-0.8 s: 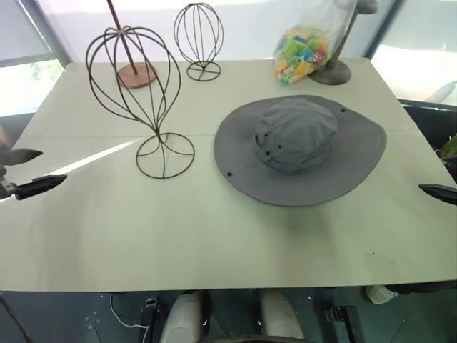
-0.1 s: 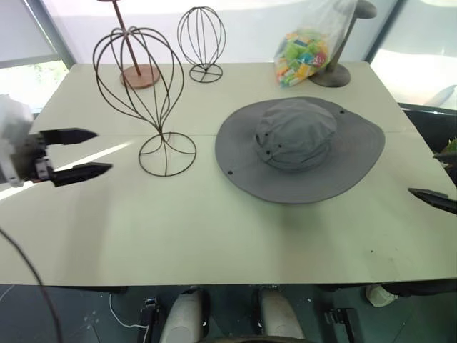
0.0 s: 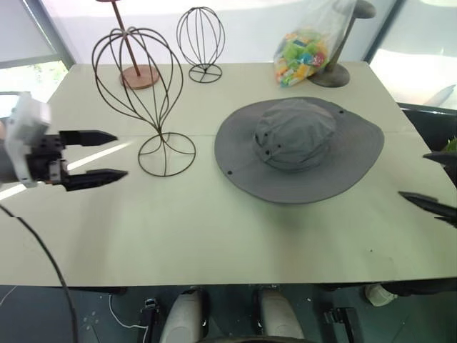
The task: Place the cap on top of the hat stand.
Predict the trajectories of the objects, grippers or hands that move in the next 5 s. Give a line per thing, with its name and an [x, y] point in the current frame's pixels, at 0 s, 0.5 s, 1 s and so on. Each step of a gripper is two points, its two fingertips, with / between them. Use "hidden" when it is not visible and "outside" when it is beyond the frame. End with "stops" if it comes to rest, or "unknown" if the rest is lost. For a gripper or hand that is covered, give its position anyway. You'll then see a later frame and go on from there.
gray wide-brim hat: [298, 149] [297, 149] [297, 149] [296, 144] [295, 106] [284, 40] [186, 19] [89, 14] [97, 53] [96, 69] [113, 84]
left gripper: [118, 138]/[129, 172] [166, 156]/[164, 193] [172, 155]/[170, 192] [173, 152]/[172, 189] [155, 131]/[161, 167] [103, 91]/[119, 124] [47, 80]/[70, 122] [0, 68]/[28, 114] outside outside outside
right gripper: [422, 156]/[398, 192] [346, 174]/[334, 215] [329, 169]/[320, 207] [325, 162]/[310, 196] [324, 128]/[312, 148] [302, 47]/[305, 51] [218, 22]/[221, 27] [133, 24]/[136, 29] [147, 88]/[149, 92] [149, 116]/[151, 119] [160, 122]/[163, 125]

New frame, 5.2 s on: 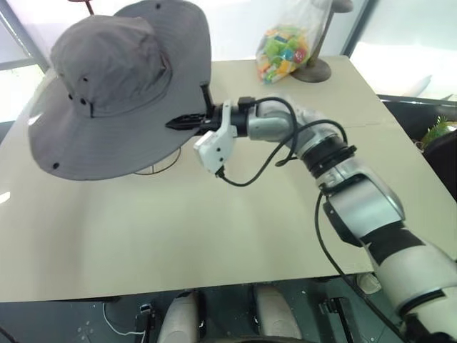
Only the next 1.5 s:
gray wide-brim hat: [120, 89] [106, 89] [109, 101] [115, 103]
right gripper: [165, 125]/[167, 127] [157, 120]/[160, 123] [155, 101]/[161, 146] [178, 100]/[180, 143]

